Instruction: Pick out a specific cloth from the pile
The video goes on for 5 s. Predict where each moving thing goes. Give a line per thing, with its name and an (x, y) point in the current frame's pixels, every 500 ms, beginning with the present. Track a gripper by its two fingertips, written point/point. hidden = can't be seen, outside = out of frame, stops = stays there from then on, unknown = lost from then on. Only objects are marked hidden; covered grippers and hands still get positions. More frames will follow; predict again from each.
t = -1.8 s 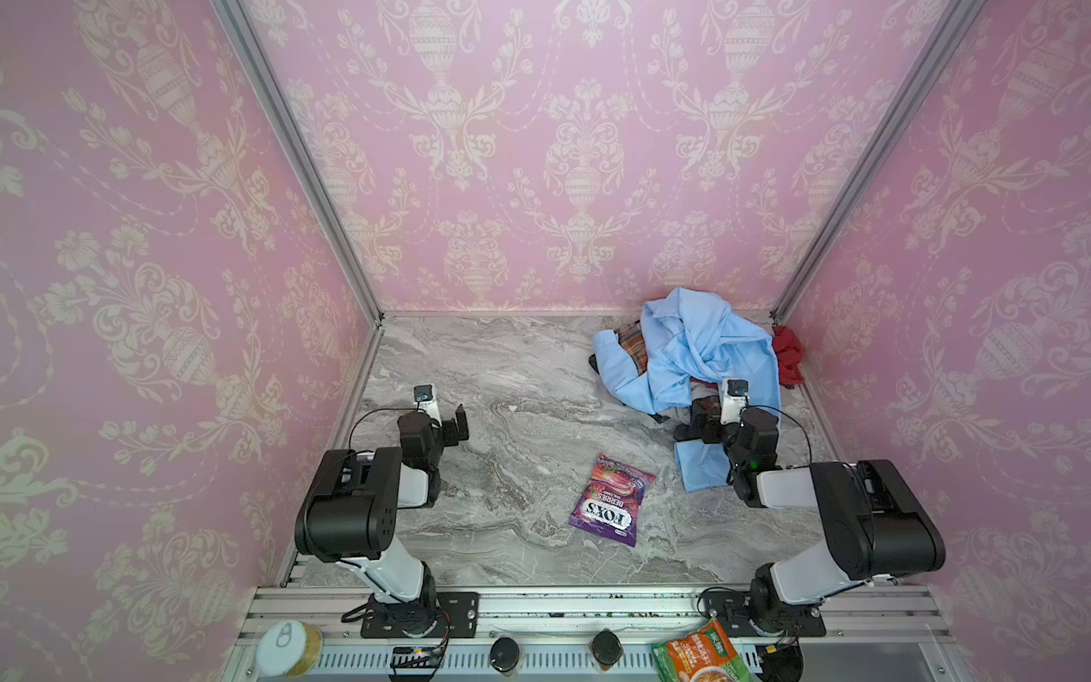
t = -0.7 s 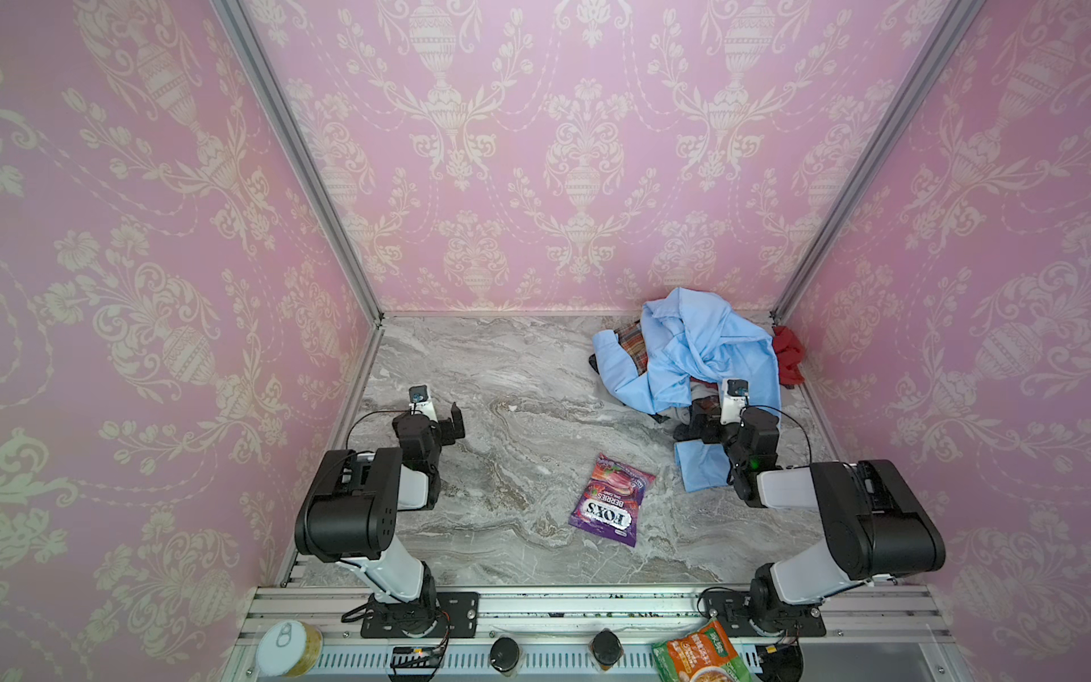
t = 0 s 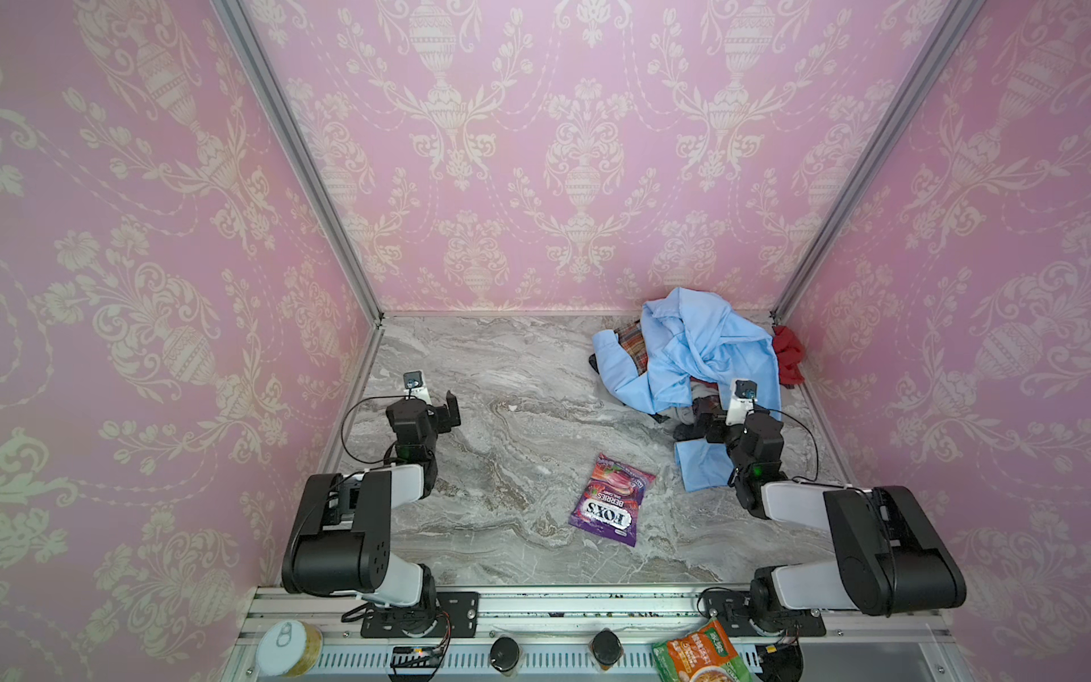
robot's left gripper: (407, 401)/(449, 395) (415, 366)/(456, 355) (500, 371)/(539, 379) (517, 378)/(556, 391) (521, 377)/(558, 387) (578, 346)/(607, 360) (555, 364)/(583, 377) (518, 376)/(551, 389) (514, 389)/(547, 401) stops
robot's right gripper: (699, 400)/(742, 401) (724, 381)/(770, 392) (730, 338)/(778, 354) (641, 326)/(680, 324) (623, 332)/(658, 327) (677, 348)/(714, 348) (628, 342)/(656, 340) (608, 330)/(630, 327) (623, 336)/(643, 333) (623, 339)/(644, 336) (619, 347)/(641, 343)

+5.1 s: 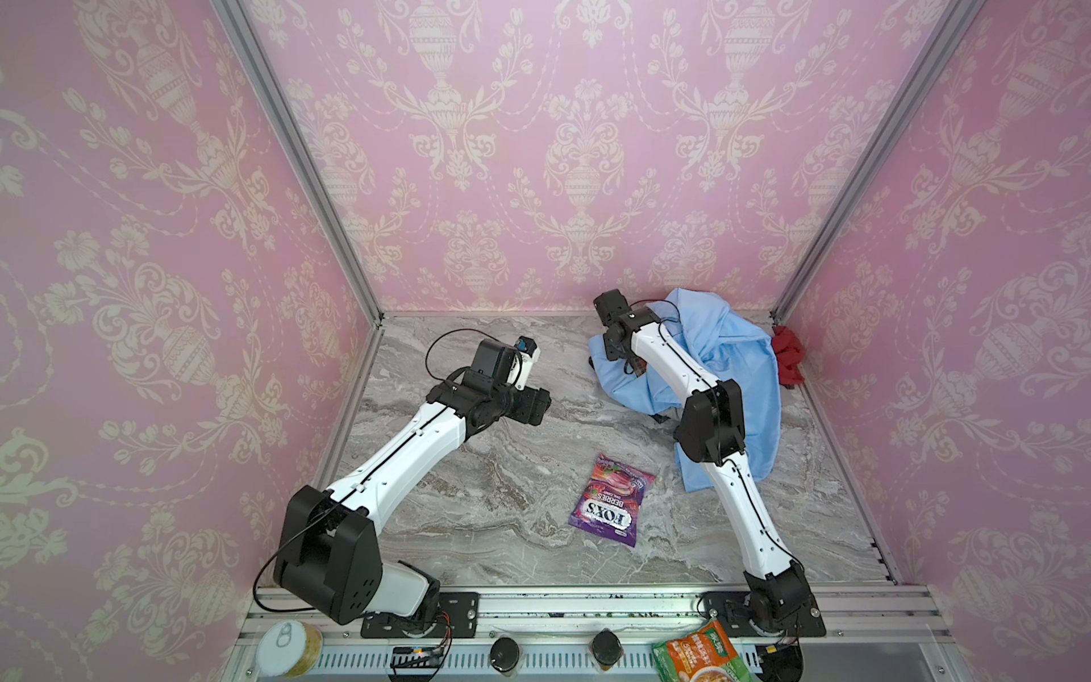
plaid cloth: (656, 365) (656, 365) (658, 353) (658, 341) (660, 305) (651, 251) (675, 320) (677, 351) (681, 356) (682, 355) (683, 342)
light blue cloth: (702, 377) (702, 377) (706, 372) (706, 378) (702, 380) (699, 370) (700, 401) (705, 412) (706, 411) stops
grey cloth: hidden hidden (678, 411) (685, 402) (687, 392) (665, 375) (642, 342) stops
red cloth: (784, 356) (784, 356) (784, 356) (766, 359) (752, 361) (719, 385) (718, 398) stops
black cloth: (648, 402) (648, 402) (648, 402) (647, 400) (644, 385) (648, 394) (641, 384) stops
robot's left gripper: (517, 392)/(549, 404) (518, 392)/(550, 404) (518, 391)/(551, 403) (519, 390)/(552, 401) (520, 389)/(553, 399) (520, 386)/(554, 395) (530, 383)/(564, 391) (545, 380)/(578, 388) (542, 390)/(575, 398) stops
robot's right gripper: (621, 349)/(642, 345) (633, 343)/(635, 343) (639, 314)/(642, 313) (656, 288)/(660, 287) (669, 242)/(673, 241) (664, 185)/(668, 184) (704, 269)/(708, 269) (683, 345)/(709, 349) (709, 341)/(743, 349) (707, 353)/(724, 360) (727, 316)/(728, 316)

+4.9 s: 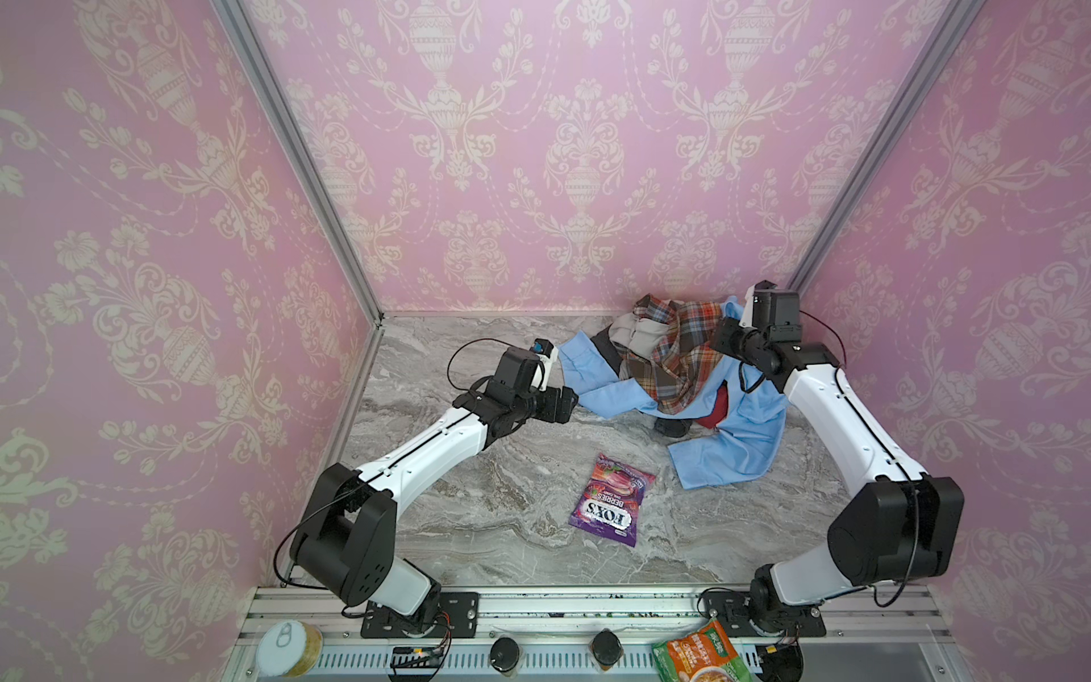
plaid cloth: (682, 351) (689, 303) (681, 300) (675, 313) (681, 328) (687, 341) (685, 317) (664, 284) (633, 258) (569, 253) (472, 268)
light blue cloth: (706, 407) (723, 390) (733, 391) (736, 394) (732, 396) (731, 399) (727, 397) (724, 397) stops
grey cloth: (639, 334) (643, 349) hidden hidden hidden hidden (622, 377) (616, 373) (618, 364) (629, 353) (630, 350)
red cloth: (718, 401) (711, 409) hidden hidden hidden hidden (702, 422) stops
black cloth: (639, 382) (650, 397) (663, 414) (670, 423) stops
robot's left gripper: (544, 393)/(577, 400) (547, 386)/(580, 393) (557, 365)/(591, 373) (631, 320)/(668, 336) (687, 307)/(706, 315) (695, 305)/(697, 306) (705, 235)/(708, 235) (681, 214)/(684, 215) (635, 175)/(638, 177) (549, 152)/(553, 153) (432, 166)/(435, 166)
robot's right gripper: (721, 333)/(723, 333) (761, 211)/(762, 211) (733, 174)/(735, 174) (704, 214)/(705, 214) (697, 242)/(698, 242) (733, 261)/(737, 263) (713, 282)/(749, 292) (697, 305)/(731, 310) (682, 329)/(715, 323) (661, 340)/(694, 328) (650, 342)/(683, 329)

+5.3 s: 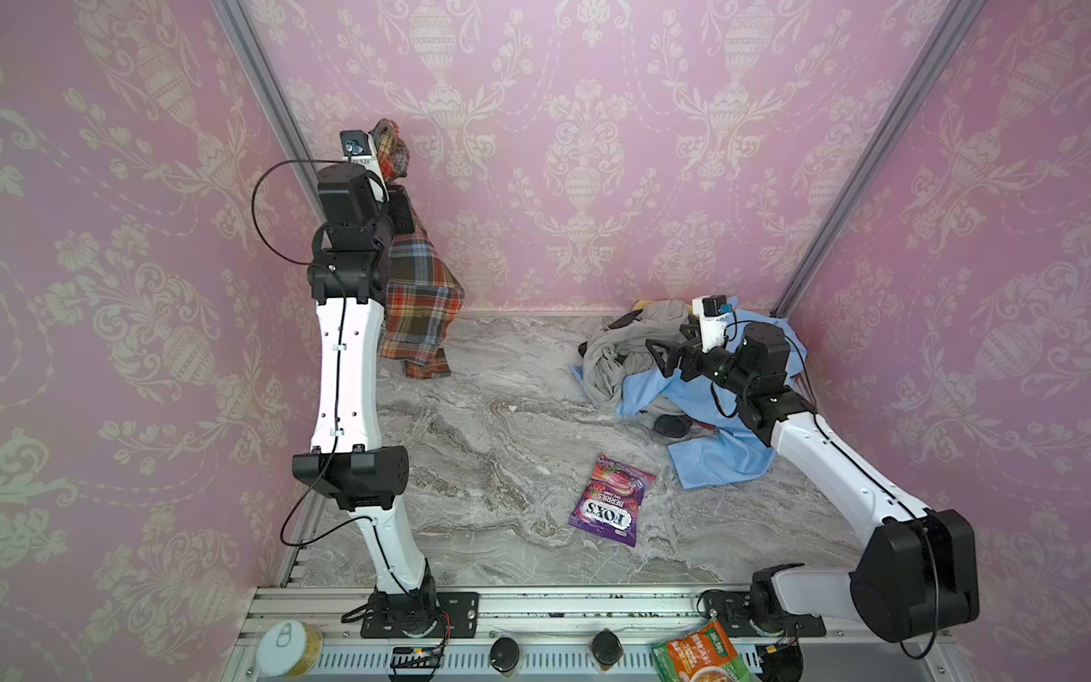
plaid cloth: (407, 281) (439, 322) (446, 351) (452, 382) (456, 396) (452, 392) (449, 388) stops
robot's left gripper: (383, 188)/(387, 188) (420, 257)/(423, 256) (430, 312)/(432, 311) (433, 374)/(436, 372) (444, 397)/(446, 396) (434, 396)/(436, 396) (423, 391)/(441, 392) (412, 365)/(454, 364) (409, 360)/(454, 359) (403, 387)/(448, 383) (403, 407)/(446, 401)
robot's right gripper: (646, 342)/(679, 328) (645, 342)/(677, 328) (639, 349)/(671, 335) (637, 364)/(668, 351) (636, 365)/(667, 353) (633, 368)/(664, 357) (629, 370)/(660, 360) (632, 353)/(668, 345) (653, 351)/(694, 343) (686, 385)/(732, 378) (715, 401)/(762, 403)

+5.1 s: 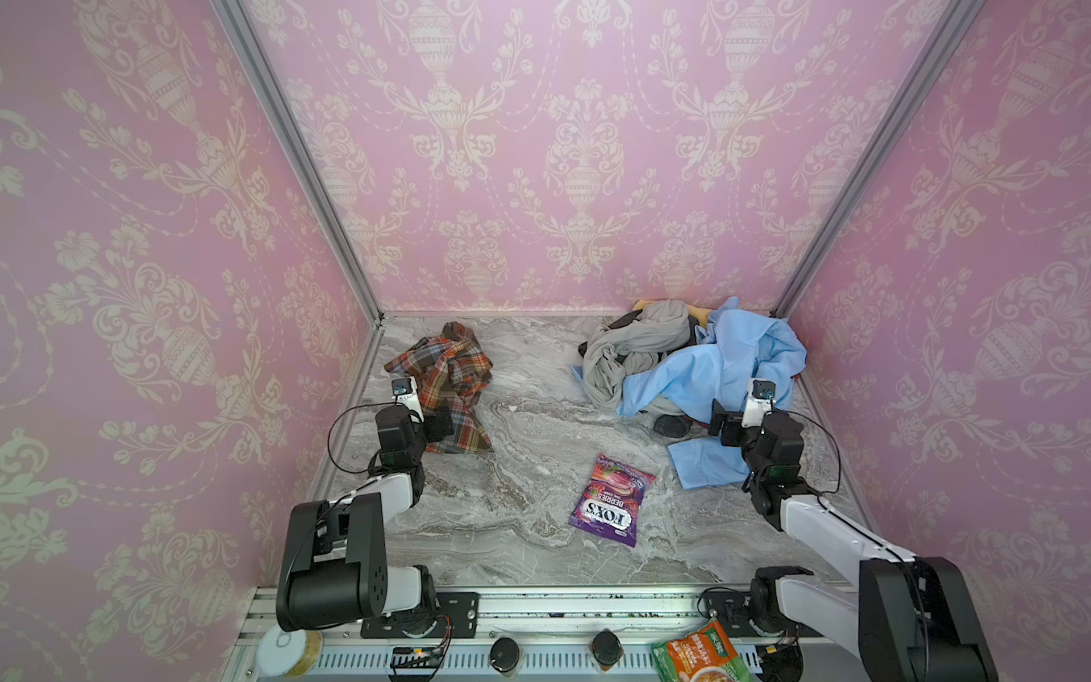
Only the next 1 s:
robot's right gripper: (713, 401)/(758, 404) (693, 412)/(733, 412) (690, 402)/(730, 401)

